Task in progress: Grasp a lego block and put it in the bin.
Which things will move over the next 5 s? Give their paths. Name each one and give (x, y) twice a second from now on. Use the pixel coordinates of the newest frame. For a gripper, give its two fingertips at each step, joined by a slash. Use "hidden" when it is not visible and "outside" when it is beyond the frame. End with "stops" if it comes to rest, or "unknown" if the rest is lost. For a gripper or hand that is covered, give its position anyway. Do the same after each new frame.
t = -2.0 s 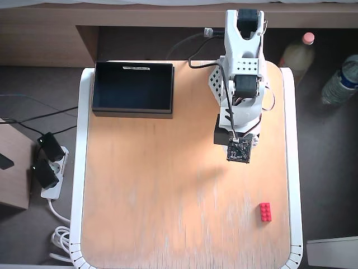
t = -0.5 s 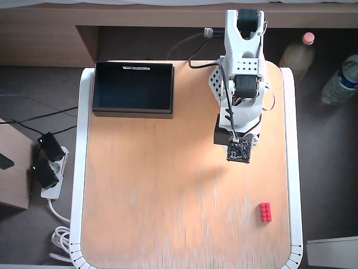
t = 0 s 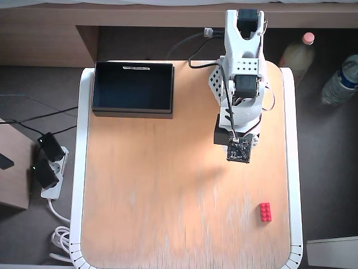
gripper: (244, 203)/(244, 203) (247, 203)/(247, 202) (245, 203)/(245, 203) (243, 215)/(243, 215) (254, 238)/(253, 238) (287, 254)/(287, 254) (286, 267)/(284, 266) outside/(287, 266) outside/(284, 268) outside outside

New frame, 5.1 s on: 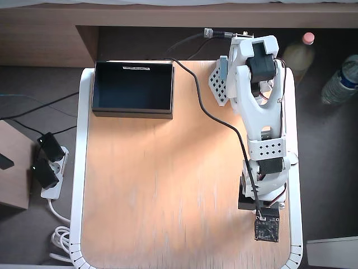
red lego brick: hidden hidden (159, 158) (128, 92) (136, 78) (133, 79) (133, 86) (137, 96) stops
gripper: outside outside/(228, 268) (115, 193)/(115, 192) (60, 81)/(63, 82) (62, 60)/(65, 61) (55, 64)/(58, 65) (54, 64)/(59, 66) (52, 74)/(56, 76) (97, 120)/(97, 120) (204, 157)/(204, 158) (234, 185)/(233, 186)

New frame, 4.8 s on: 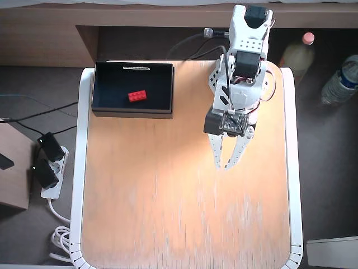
gripper: (228, 177)/(228, 177) (235, 195)/(234, 196) (238, 201)/(237, 201) stops

